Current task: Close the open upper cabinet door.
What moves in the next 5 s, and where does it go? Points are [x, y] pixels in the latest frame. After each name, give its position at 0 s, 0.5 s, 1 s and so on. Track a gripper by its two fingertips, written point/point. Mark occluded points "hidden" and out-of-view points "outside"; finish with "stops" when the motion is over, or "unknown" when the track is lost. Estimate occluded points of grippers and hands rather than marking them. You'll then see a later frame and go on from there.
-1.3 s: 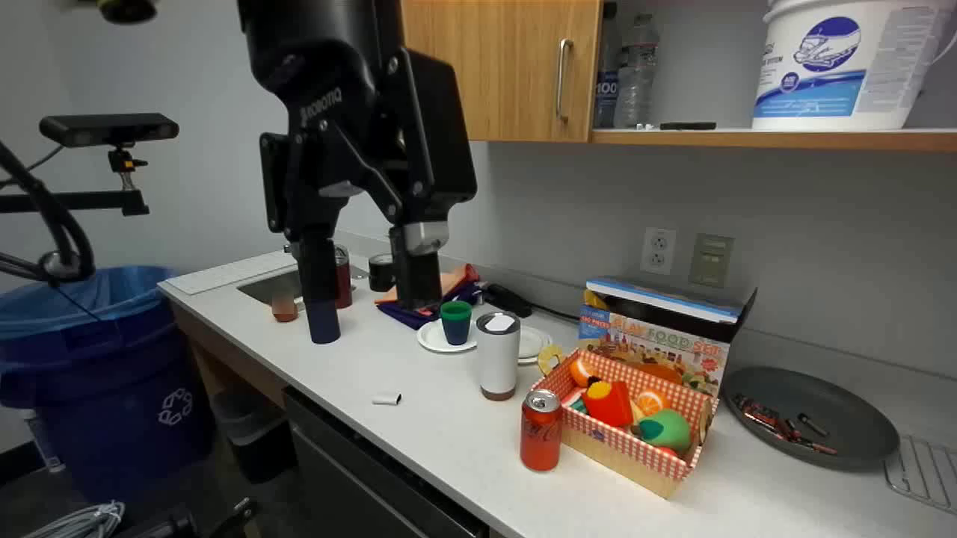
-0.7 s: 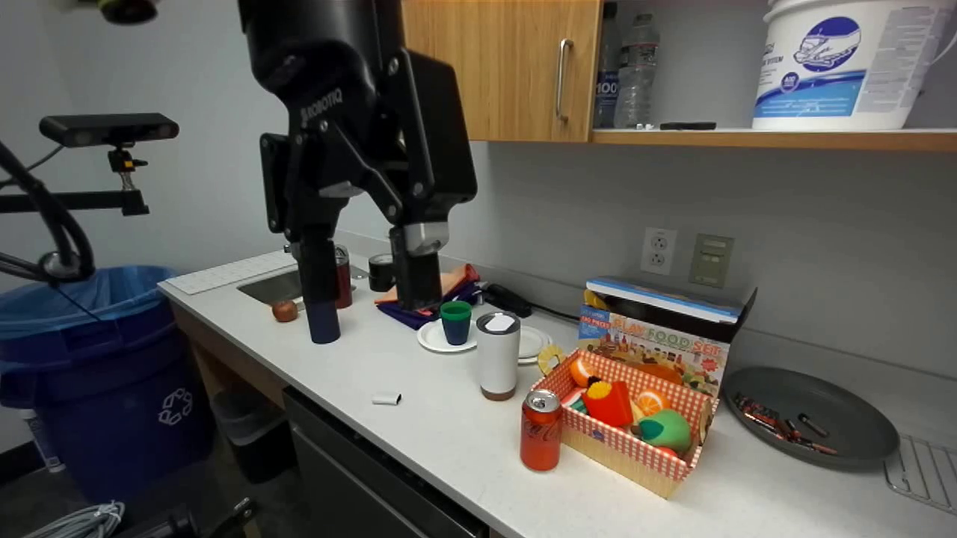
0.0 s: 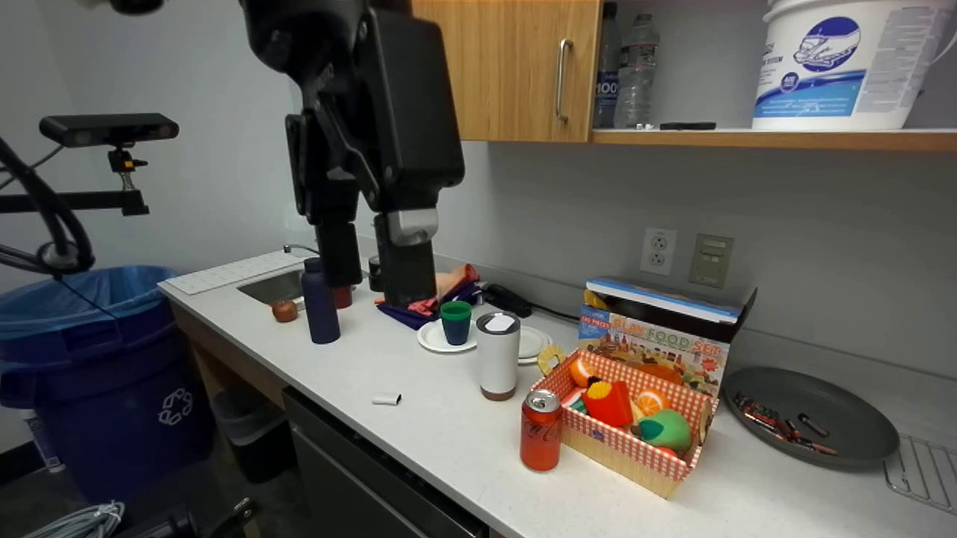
black two-finger gripper: [344, 284]/[411, 299] [379, 244]/[413, 252] [427, 204]/[437, 208] [481, 175]/[492, 182] outside outside outside outside outside outside outside

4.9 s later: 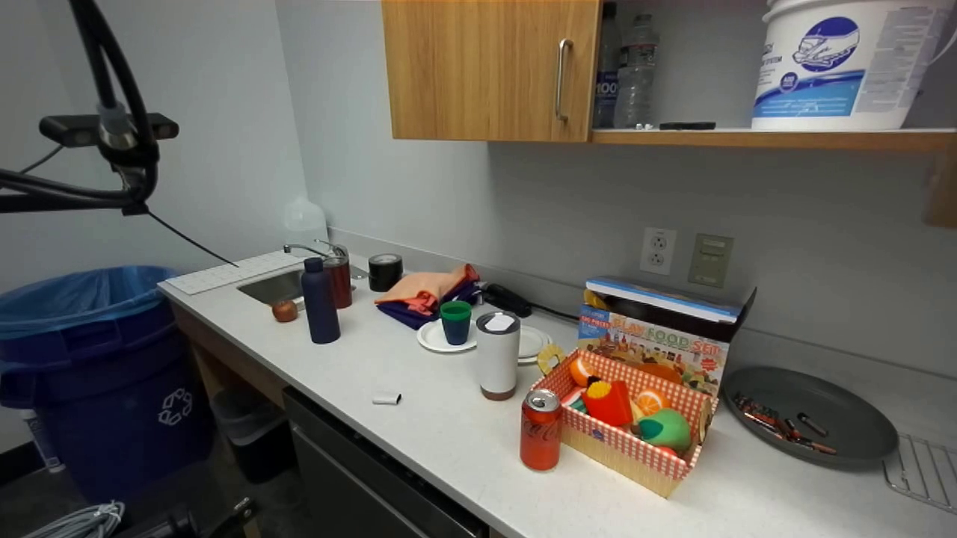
wooden cabinet door with metal handle: [945, 182] [847, 93] [807, 82] [771, 78] [757, 75] [761, 74] [770, 72] stops

